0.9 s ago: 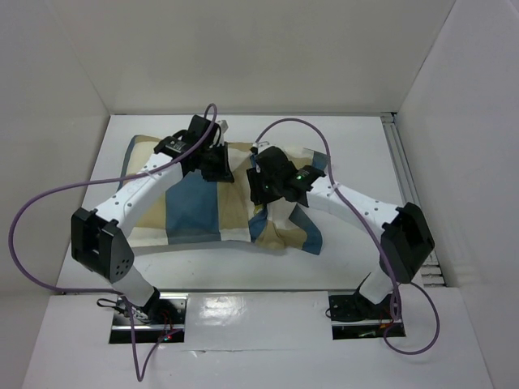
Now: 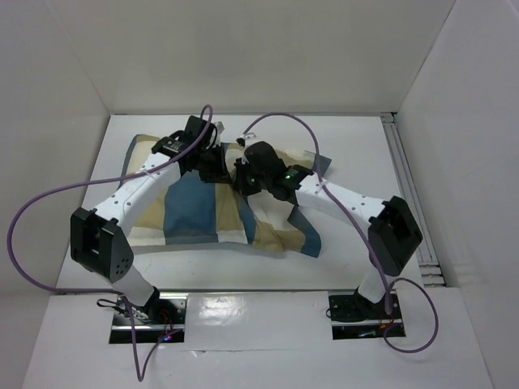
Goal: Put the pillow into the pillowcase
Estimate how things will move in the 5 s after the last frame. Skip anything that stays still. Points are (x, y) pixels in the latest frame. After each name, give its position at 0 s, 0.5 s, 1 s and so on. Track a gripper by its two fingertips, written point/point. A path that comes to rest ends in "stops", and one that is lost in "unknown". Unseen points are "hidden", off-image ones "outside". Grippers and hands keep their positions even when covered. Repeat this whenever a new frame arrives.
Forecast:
pillow in checked pillowcase: (223, 194) (223, 197) (224, 201) (224, 198) (236, 184) (245, 175) (245, 175) (245, 175) (240, 177) (234, 179) (234, 168)
robot's left gripper: (230, 181)/(230, 181) (232, 179)/(232, 179) (219, 189)/(236, 188) (197, 218)/(210, 214) (231, 176)/(249, 175) (134, 223)/(154, 203) (149, 227)/(162, 208) (156, 200)/(156, 200) (148, 199)/(148, 199) (130, 206)/(130, 206) (133, 196)/(133, 196)
robot's right gripper: (235, 187)/(235, 187) (239, 196)/(241, 195) (279, 185)/(302, 185) (266, 232)/(273, 232) (298, 199)/(303, 201) (315, 175)/(339, 185) (316, 191)/(339, 202) (322, 218)/(341, 236) (327, 220)/(344, 238) (318, 220)/(336, 232) (328, 205)/(328, 205)

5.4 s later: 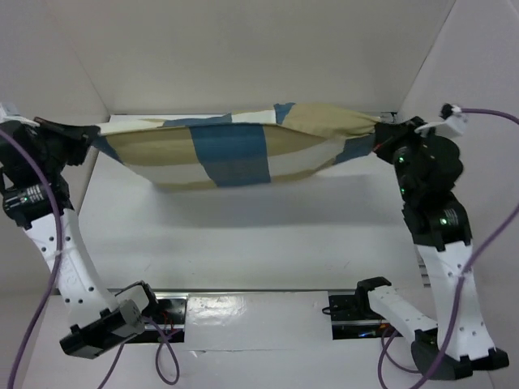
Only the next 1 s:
pillow in checked pillowcase: (235, 147) (235, 186) (235, 211)
robot's left gripper: (95, 127)/(95, 127) (116, 131)/(116, 131) (155, 143)/(162, 139)
robot's right gripper: (381, 124)/(381, 124) (366, 143)/(366, 143) (336, 145)/(362, 157)

